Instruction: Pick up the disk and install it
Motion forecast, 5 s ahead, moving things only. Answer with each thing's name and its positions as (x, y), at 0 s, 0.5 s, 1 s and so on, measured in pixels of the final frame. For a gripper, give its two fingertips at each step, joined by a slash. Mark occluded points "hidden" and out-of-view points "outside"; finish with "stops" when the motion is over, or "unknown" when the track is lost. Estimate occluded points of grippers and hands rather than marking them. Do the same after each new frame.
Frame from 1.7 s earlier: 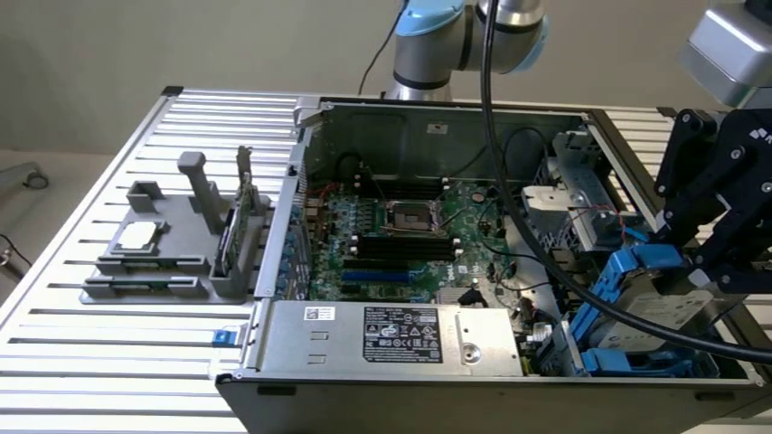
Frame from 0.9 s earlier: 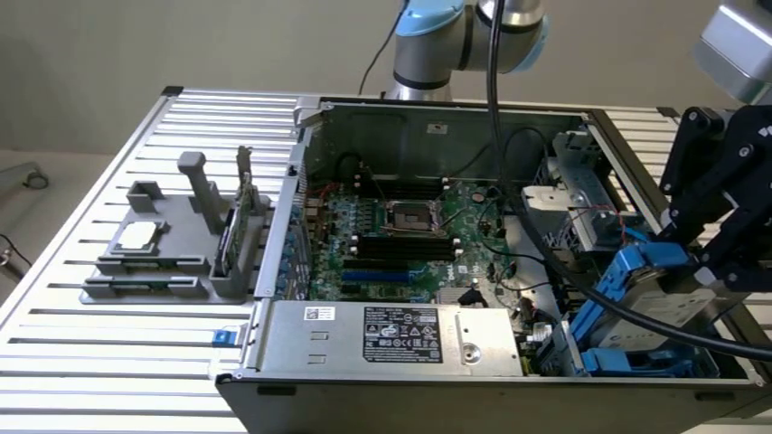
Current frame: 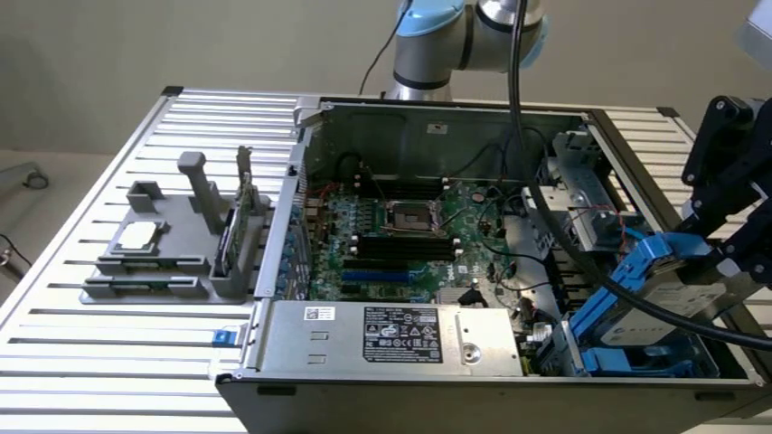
hard disk in blue caddy: (650, 303) (651, 303) (646, 310) (618, 342) (613, 348) stops
gripper: (674, 255)/(690, 282) (676, 256)/(692, 283) (677, 255)/(694, 285) (674, 248)/(700, 293) (674, 249)/(700, 294) (673, 250)/(698, 295) (678, 264)/(689, 284) (684, 273)/(685, 274) stops

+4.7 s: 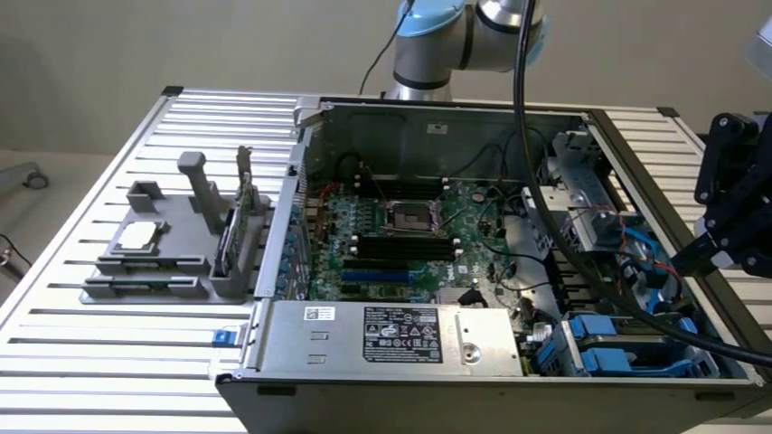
gripper: (684, 273)/(685, 274) (684, 273)/(685, 274) (678, 264)/(688, 284) (674, 255)/(690, 296) (674, 256)/(686, 301) (673, 260)/(681, 303) (674, 263)/(676, 305) (674, 267)/(672, 307) (675, 271)/(668, 309) (676, 275)/(664, 310) (677, 280)/(661, 312)

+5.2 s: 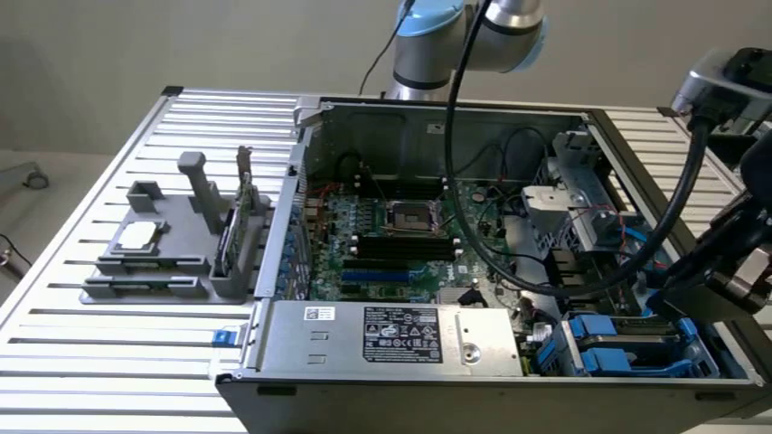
gripper: (677, 281)/(659, 312) (675, 290)/(659, 311) (676, 294)/(656, 312) (677, 298)/(654, 314) (677, 302)/(653, 316) (678, 307)/(651, 318) (679, 312)/(649, 320) (679, 317)/(648, 322) (679, 321)/(647, 324) (681, 325)/(647, 325) (684, 328)/(648, 325)

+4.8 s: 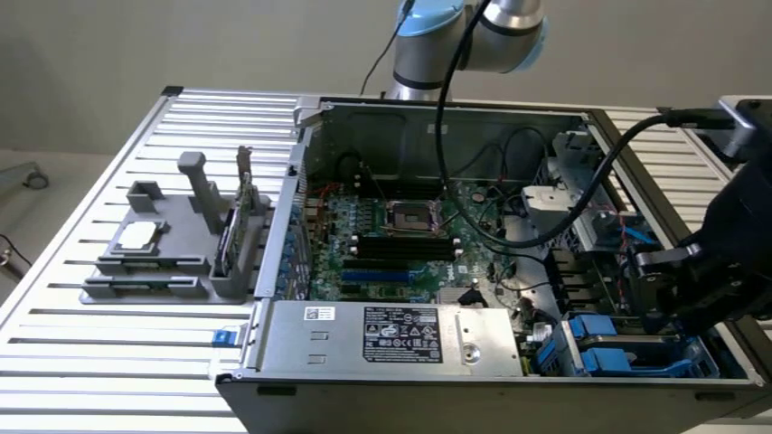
gripper: (683, 326)/(648, 325) (685, 329)/(649, 325) (687, 332)/(650, 325) (688, 335)/(651, 326) (690, 338)/(652, 326) (691, 341)/(653, 326) (692, 344)/(654, 327) (692, 347)/(654, 327) (691, 349)/(655, 328) stops

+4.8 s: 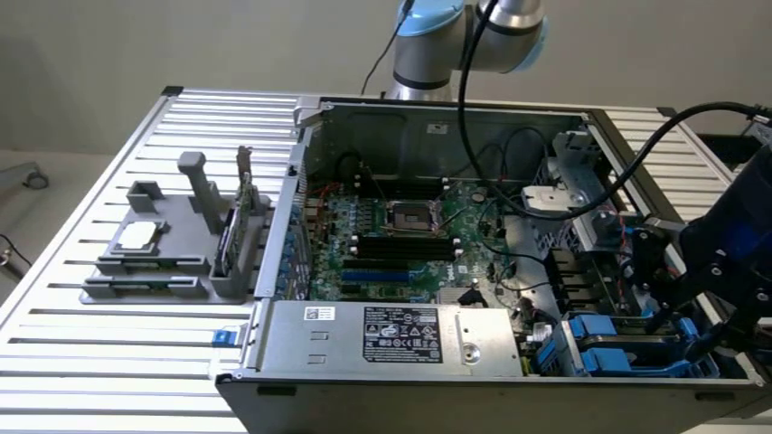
gripper: (689, 352)/(654, 328) (687, 352)/(653, 327) (684, 349)/(651, 323) (681, 347)/(650, 320) (680, 346)/(650, 318) (678, 343)/(650, 315) (677, 342)/(650, 313) (676, 341)/(651, 311) (675, 340)/(651, 310) (672, 338)/(649, 308) (669, 334)/(647, 304)

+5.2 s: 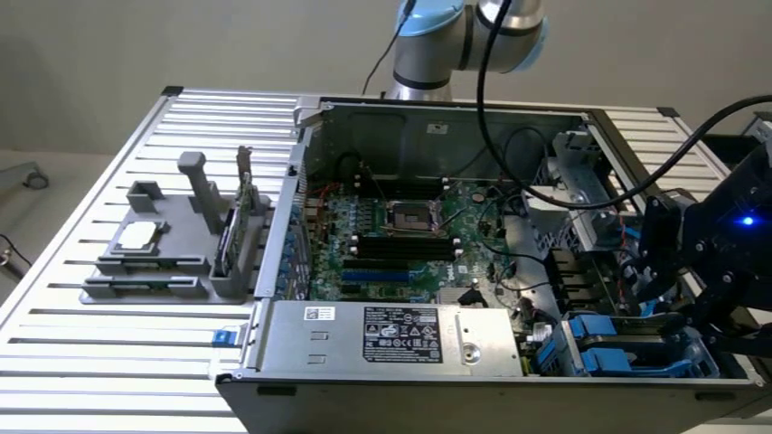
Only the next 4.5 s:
gripper: (668, 331)/(647, 301) (670, 325)/(649, 296) (672, 323)/(652, 294) (670, 320)/(651, 292) (668, 316)/(648, 288) (665, 312)/(645, 284) (665, 310)/(646, 282) (667, 311)/(648, 283) (670, 314)/(650, 286) (674, 315)/(654, 287)

